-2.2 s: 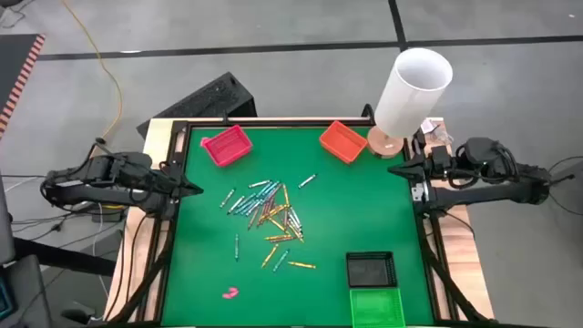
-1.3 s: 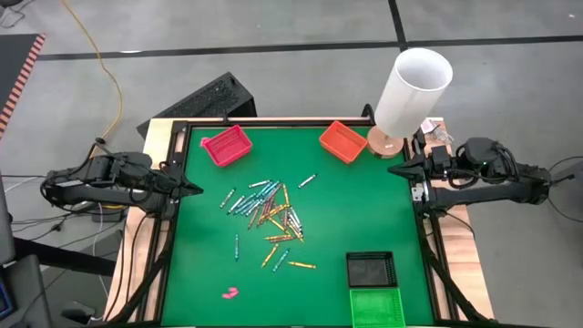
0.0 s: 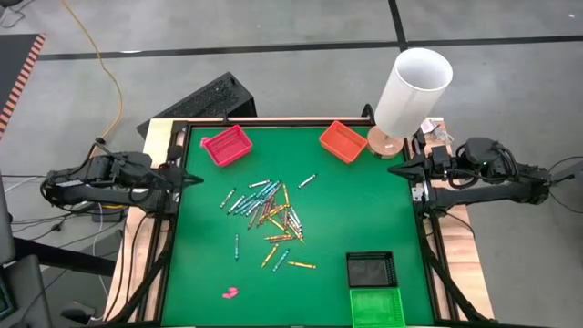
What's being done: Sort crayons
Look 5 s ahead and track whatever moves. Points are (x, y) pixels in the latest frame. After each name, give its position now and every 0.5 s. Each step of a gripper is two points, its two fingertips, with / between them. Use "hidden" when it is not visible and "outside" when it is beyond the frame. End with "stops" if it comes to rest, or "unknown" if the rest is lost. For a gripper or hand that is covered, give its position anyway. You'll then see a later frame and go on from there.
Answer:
robot's left gripper: (203, 180)/(203, 180) (208, 154)/(208, 154) (204, 136)/(204, 136) (195, 137)/(195, 137) (203, 162)/(203, 162) (205, 169)/(205, 169) (205, 170)/(207, 174) (211, 175)/(213, 179) stops
robot's right gripper: (377, 172)/(377, 172) (377, 172)/(377, 172) (379, 166)/(379, 166) (370, 176)/(370, 176) (336, 184)/(336, 182) (316, 186)/(316, 175) (309, 190)/(305, 180) (308, 182)/(304, 172) (310, 186)/(305, 177) (311, 183)/(310, 180) (307, 175)/(307, 175)

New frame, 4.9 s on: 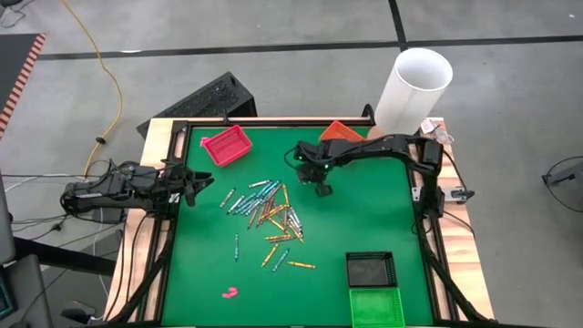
white crayon: (307, 180) hidden hidden hidden (368, 272) (365, 263) stops
robot's left gripper: (211, 175)/(213, 179) (211, 174)/(214, 178) (212, 172)/(214, 176) (213, 176)/(214, 181) (213, 176)/(214, 180) (213, 176)/(214, 181) (213, 176)/(214, 181) (214, 183)/(215, 188) (215, 186)/(214, 192) (215, 189)/(214, 195) (214, 191)/(214, 197)
robot's right gripper: (309, 178)/(309, 178) (324, 184)/(324, 184) (359, 228)/(359, 228) (368, 267)/(368, 267) (371, 271)/(371, 271) (369, 267)/(369, 263) (356, 269)/(356, 263) (311, 257)/(312, 251) (298, 269)/(299, 263) (298, 267)/(299, 261) (303, 264)/(303, 261)

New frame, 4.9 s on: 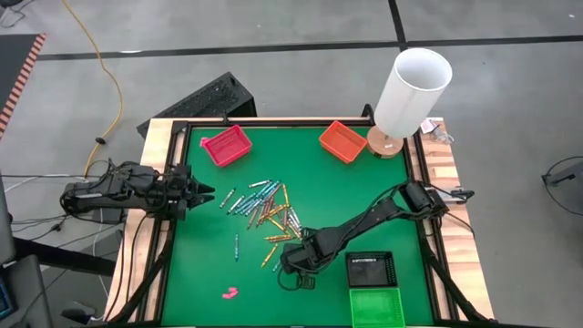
robot's right gripper: (302, 265)/(303, 260) (303, 261)/(303, 261) (312, 271)/(312, 271) (356, 295)/(356, 295) (368, 307)/(368, 307) (378, 311)/(378, 311) (376, 309)/(376, 309) (374, 310)/(374, 305) (357, 306)/(358, 298) (309, 234)/(313, 230) (299, 222)/(304, 219)

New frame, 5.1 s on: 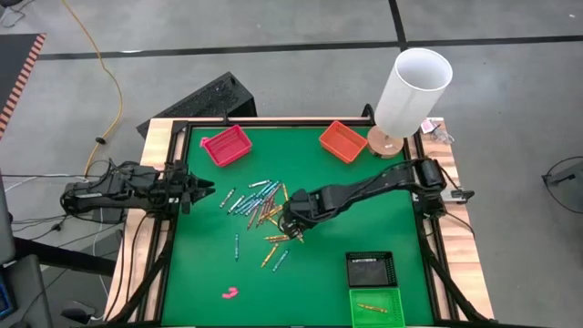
white crayon: hidden (295, 217) (295, 217) (295, 216) (313, 213) (357, 209) (367, 229) (369, 258) hidden (366, 265) (366, 262)
robot's left gripper: (214, 185)/(214, 190) (214, 184)/(214, 189) (211, 179)/(212, 184) (216, 178)/(217, 184) stops
robot's right gripper: (297, 222)/(302, 218) (294, 216)/(298, 213) (296, 217)/(301, 214) (301, 216)/(301, 216) (320, 210)/(320, 210) (364, 210)/(364, 210) (372, 232)/(372, 232) (372, 259)/(372, 259) (371, 269)/(371, 268) (367, 274)/(367, 269) (311, 222)/(313, 218)

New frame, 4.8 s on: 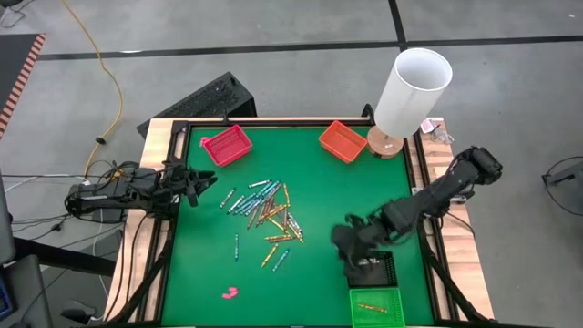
robot's right gripper: (334, 256)/(335, 251) (301, 199)/(305, 197) (289, 195)/(292, 193) (284, 193)/(289, 190) (285, 190)/(292, 187) (285, 196)/(292, 193) (292, 196)/(293, 196) (294, 194)/(294, 194) (322, 200)/(322, 200) (369, 268)/(369, 268) (378, 309)/(378, 309)

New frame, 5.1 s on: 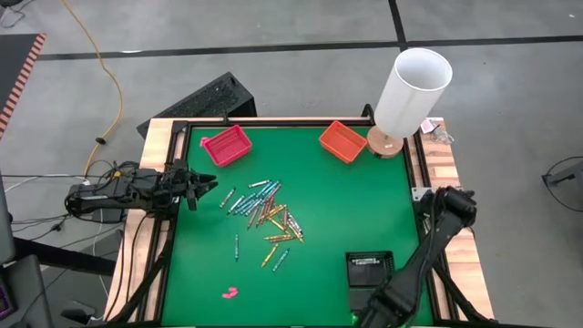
robot's right gripper: (376, 310)/(376, 310) (375, 313)/(375, 312) (382, 313)/(382, 309) (366, 306)/(366, 300) (307, 255)/(307, 249) (287, 248)/(286, 243) (278, 258)/(275, 253) (283, 263)/(280, 259) (287, 260)/(284, 256) (275, 251)/(272, 248) (277, 255)/(274, 252)

